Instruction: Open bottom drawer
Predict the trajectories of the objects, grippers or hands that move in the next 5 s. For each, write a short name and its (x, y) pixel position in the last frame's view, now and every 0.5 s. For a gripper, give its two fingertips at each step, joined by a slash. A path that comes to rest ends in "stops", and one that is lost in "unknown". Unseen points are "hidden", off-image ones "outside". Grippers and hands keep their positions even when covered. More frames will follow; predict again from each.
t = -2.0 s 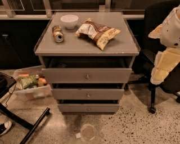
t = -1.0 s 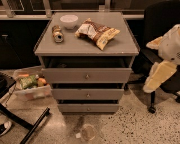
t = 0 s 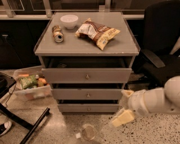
robot gripper with yellow fingers: (122, 91)/(111, 125) (120, 90)/(108, 123) (119, 90)/(107, 123) (114, 95)/(102, 123) (110, 102)/(96, 124) (109, 103)/(94, 122) (109, 104)/(93, 119) (107, 104)/(92, 120) (107, 104)/(92, 119) (108, 103)/(95, 117) (108, 101)/(96, 113)

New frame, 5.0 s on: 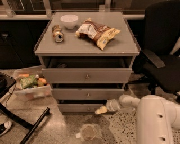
robot gripper with yellow fingers: (108, 101)/(96, 113) (107, 100)/(96, 112) (107, 100)/(96, 112) (106, 101)/(95, 113) (103, 101)/(94, 115) (103, 101)/(94, 115) (103, 101)/(94, 115) (103, 102)/(96, 112) (102, 103)/(99, 109) (102, 104)/(98, 110) (101, 105)/(98, 111)

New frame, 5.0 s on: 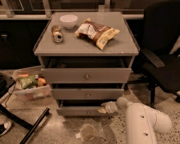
grey bottom drawer: (88, 108) (88, 108) (88, 108) (88, 109) (88, 110) (88, 111) (88, 111) stops
robot gripper with yellow fingers: (101, 105)/(98, 111) (103, 105)/(98, 115) (105, 105)/(98, 119) (106, 106)/(98, 122) (106, 108)/(100, 119) (106, 110)/(101, 117) (105, 112)/(102, 118) (103, 114)/(101, 118) (100, 115)/(99, 122) (101, 110)/(98, 120) (100, 111)/(99, 112)

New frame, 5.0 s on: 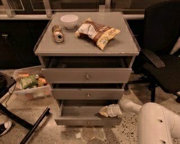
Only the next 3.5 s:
grey bottom drawer: (88, 113) (88, 113) (88, 113) (88, 114) (88, 115) (88, 117) (88, 120) (88, 120)
robot gripper with yellow fingers: (100, 111)/(99, 112) (100, 111)/(100, 112) (101, 112)/(101, 114) (101, 114)/(101, 115) (102, 114)/(101, 118) (104, 114)/(101, 123) (107, 112)/(102, 130) (107, 112)/(102, 130)

